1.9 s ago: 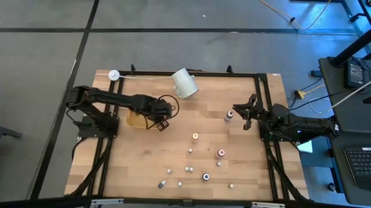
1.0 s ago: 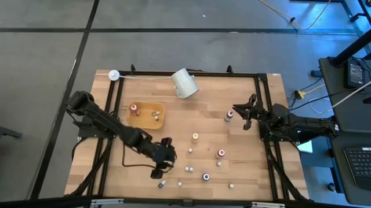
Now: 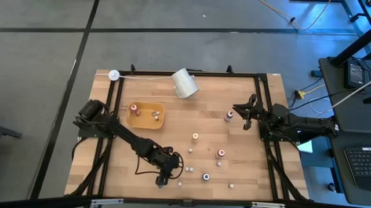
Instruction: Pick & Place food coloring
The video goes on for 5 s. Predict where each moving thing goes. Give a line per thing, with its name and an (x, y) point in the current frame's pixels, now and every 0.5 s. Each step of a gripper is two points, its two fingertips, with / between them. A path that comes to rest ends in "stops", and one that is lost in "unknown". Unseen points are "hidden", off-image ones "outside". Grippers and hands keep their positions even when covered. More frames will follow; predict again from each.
robot's left gripper: (174, 168)/(172, 176) (170, 167)/(169, 173) (170, 169)/(169, 172) (170, 168)/(170, 170) (163, 147)/(163, 147) (167, 144)/(167, 144) (170, 144)/(171, 153) (169, 156)/(169, 166) (168, 164)/(168, 171) (165, 163)/(165, 165) (155, 126)/(156, 128)

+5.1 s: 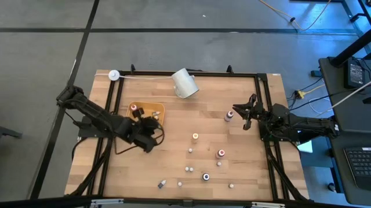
robot's left gripper: (154, 123)/(155, 125) (153, 117)/(153, 119) (155, 120)/(155, 123) (156, 119)/(157, 123) (156, 119)/(157, 122) (169, 122)/(169, 126) (178, 149)/(177, 154) (183, 163)/(183, 168) (184, 182)/(183, 186) (166, 181)/(167, 185) (167, 180)/(168, 184)

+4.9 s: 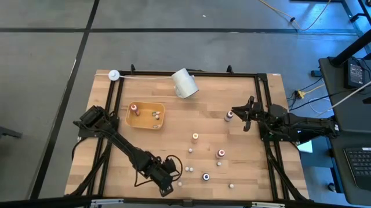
robot's left gripper: (168, 179)/(169, 182) (163, 182)/(165, 186) (162, 183)/(163, 187) (163, 182)/(164, 186) (165, 179)/(167, 185) (165, 183)/(164, 194) (162, 183)/(159, 193) (164, 176)/(162, 186) (166, 174)/(165, 184) (168, 176)/(166, 187) (165, 176)/(164, 184)

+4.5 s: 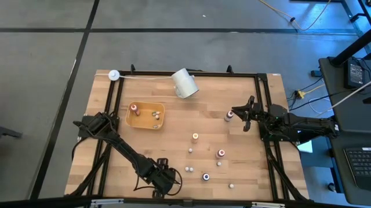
robot's left gripper: (168, 176)/(166, 187) (165, 176)/(164, 184) (169, 171)/(169, 173) (155, 131)/(156, 133) (151, 117)/(152, 119) (155, 116)/(156, 118) (157, 115)/(159, 117) (158, 114)/(161, 118) (178, 117)/(179, 122) (189, 128)/(189, 134) (183, 132)/(184, 139)
robot's right gripper: (231, 110)/(232, 108) (231, 110)/(232, 108) (231, 110)/(232, 108) (231, 110)/(232, 108) (232, 108)/(233, 106) (232, 108)/(233, 106) (232, 108)/(233, 106) (232, 108)/(233, 106) (232, 108)/(233, 106) (232, 111)/(232, 108) (235, 112)/(236, 101)

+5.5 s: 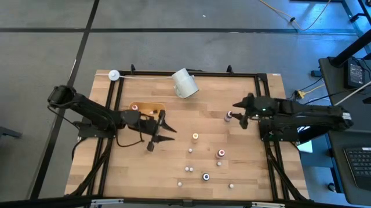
purple food coloring bottle: (228, 116) (228, 116) (222, 113) (215, 108) (188, 122) (167, 141) (164, 147) stops
robot's left gripper: (177, 133)/(175, 139) (176, 130)/(175, 137) (176, 130)/(175, 137) (176, 130)/(175, 137) (165, 136)/(162, 142) stops
robot's right gripper: (229, 115)/(232, 106) (226, 117)/(230, 109) (227, 116)/(229, 112) (217, 107)/(219, 103) (188, 122)/(187, 117) (163, 144)/(161, 139) (162, 149)/(161, 144) (163, 150)/(161, 144) (163, 153)/(160, 141) (178, 149)/(174, 136) (203, 136)/(203, 121)

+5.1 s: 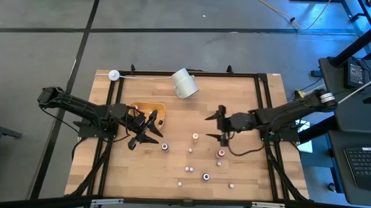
purple food coloring bottle: (165, 148) (165, 148) (165, 148) (164, 147) (164, 147) (163, 147) (162, 146) (159, 141) hidden hidden hidden
robot's left gripper: (163, 137)/(159, 143) (165, 139)/(163, 145) (170, 145)/(168, 150) (165, 143)/(165, 149) (165, 144)/(165, 149) (164, 144)/(164, 149) (163, 144)/(163, 148) (162, 142)/(162, 146) (144, 120)/(145, 124) (134, 115)/(137, 117) (133, 111)/(136, 113)
robot's right gripper: (206, 135)/(206, 120) (211, 128)/(212, 114) stops

